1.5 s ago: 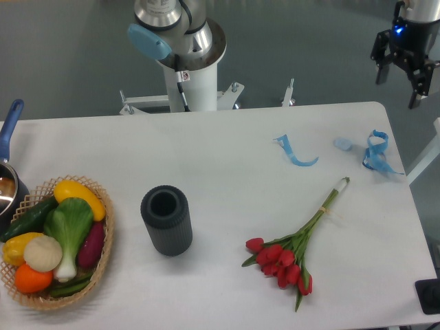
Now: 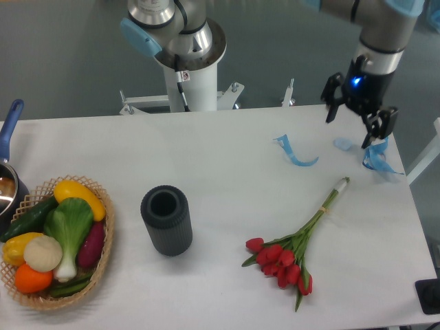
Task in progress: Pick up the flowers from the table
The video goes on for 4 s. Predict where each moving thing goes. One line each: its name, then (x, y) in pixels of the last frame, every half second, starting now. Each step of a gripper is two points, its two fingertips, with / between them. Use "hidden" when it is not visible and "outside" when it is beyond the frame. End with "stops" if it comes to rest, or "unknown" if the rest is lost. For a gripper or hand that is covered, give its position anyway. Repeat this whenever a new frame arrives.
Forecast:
bunch of red tulips: (295, 247) (295, 247) (295, 247) (295, 247) (295, 247) (296, 248) (301, 243) (292, 234) (282, 208)
gripper: (363, 143)/(331, 119) (343, 184)/(311, 161) (328, 216)/(298, 193) (328, 233)/(297, 212) (322, 236)/(297, 218) (314, 232)/(305, 226) (317, 226)/(315, 225) (307, 220)/(304, 219) (287, 198)/(284, 197)

